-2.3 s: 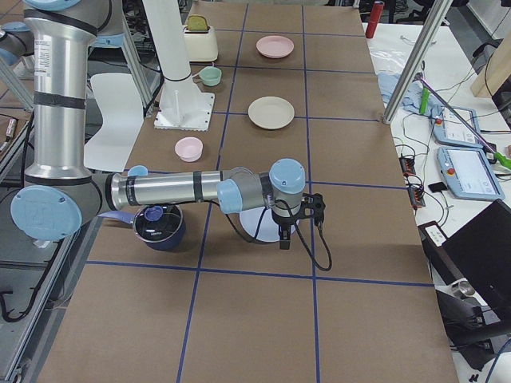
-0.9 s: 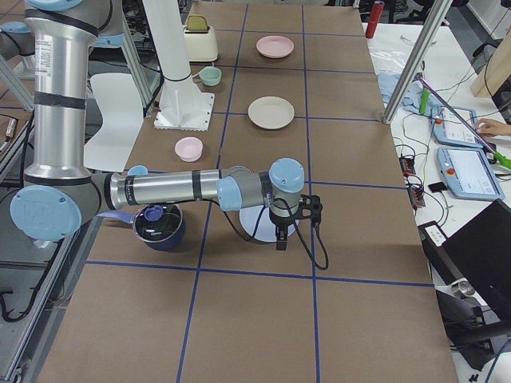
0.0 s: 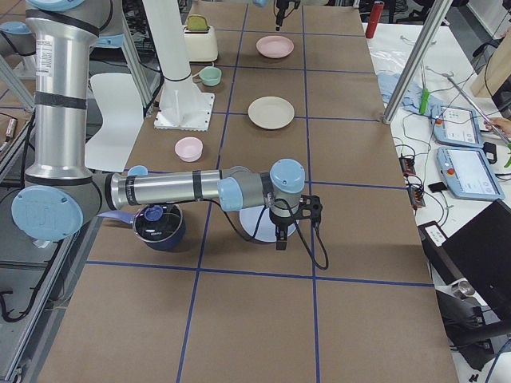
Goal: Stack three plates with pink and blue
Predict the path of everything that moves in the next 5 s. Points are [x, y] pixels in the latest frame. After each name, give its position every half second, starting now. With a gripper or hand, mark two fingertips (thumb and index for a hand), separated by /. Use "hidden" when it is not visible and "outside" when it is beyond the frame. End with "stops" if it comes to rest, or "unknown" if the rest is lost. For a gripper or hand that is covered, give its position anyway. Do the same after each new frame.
pink plate: [275, 46] [275, 46] [275, 47] [277, 49] [278, 51] [277, 61] [271, 85] [270, 101] [271, 111] stops
reacher tool with green handle: [481, 113] [476, 117] [473, 121] stops
left (near) gripper: [281, 250]/[281, 246] [281, 250]/[281, 246] [281, 249]/[281, 245] [282, 245]/[282, 241] [284, 241]/[284, 237] [284, 238]/[284, 234] [284, 237]/[284, 233] [284, 235]/[284, 231] [283, 235]/[283, 231] [280, 244]/[280, 239] [277, 248]/[277, 244]
right (far) gripper: [277, 31]/[278, 30] [276, 36]/[277, 34] [277, 38]/[278, 37] [278, 40]/[279, 39] [280, 43]/[280, 41] [278, 52]/[279, 51] [271, 75]/[272, 73] [269, 87]/[270, 85] [269, 91]/[270, 88] [274, 83]/[275, 81] [276, 79]/[277, 76]
human hand: [492, 129]/[485, 122] [489, 130]/[481, 124] [483, 127]/[476, 122] [469, 112]/[465, 107] [456, 98]/[453, 92] [447, 89]/[446, 83] outside outside outside outside outside

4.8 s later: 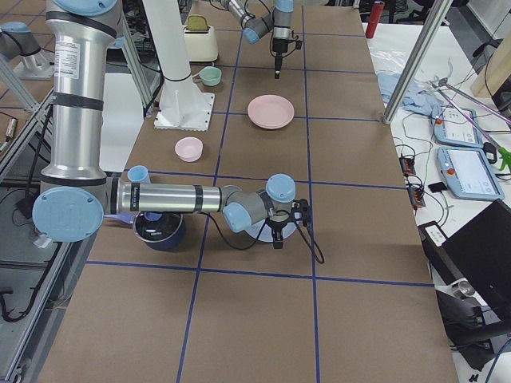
light blue plate: [269, 219] [269, 217] [270, 215] [274, 189] [279, 152] [284, 117] [278, 110] [273, 104] [271, 105] [271, 109] [271, 109]
left (near) gripper: [278, 248]/[278, 243] [276, 248]/[276, 244] [274, 249]/[274, 245] [279, 218]/[278, 214] [285, 173]/[285, 171] [291, 133]/[290, 130] [281, 126]/[281, 123] [272, 119]/[272, 116] [270, 122]/[270, 120] [269, 129]/[269, 126] [273, 166]/[273, 162]
right (far) gripper: [276, 79]/[277, 77] [277, 79]/[277, 76] [277, 78]/[278, 76] [279, 75]/[280, 73] [282, 71]/[283, 69] [285, 68]/[286, 65] [285, 67]/[286, 65] [286, 67]/[287, 65] [286, 66]/[286, 64] [285, 66]/[286, 63] [286, 49]/[286, 47]

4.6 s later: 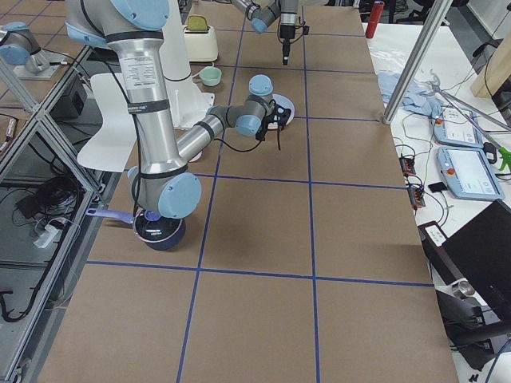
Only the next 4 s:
left (near) gripper: [269, 130]/[269, 127] [274, 176]/[274, 172] [278, 222]/[278, 218] [281, 250]/[281, 246] [281, 254]/[281, 250] [282, 257]/[282, 253] [287, 259]/[287, 255] [292, 260]/[292, 256] [298, 262]/[298, 258]
right (far) gripper: [285, 65]/[286, 63] [286, 44]/[286, 42] [286, 22]/[287, 21] [287, 10]/[287, 8] outside outside outside outside outside

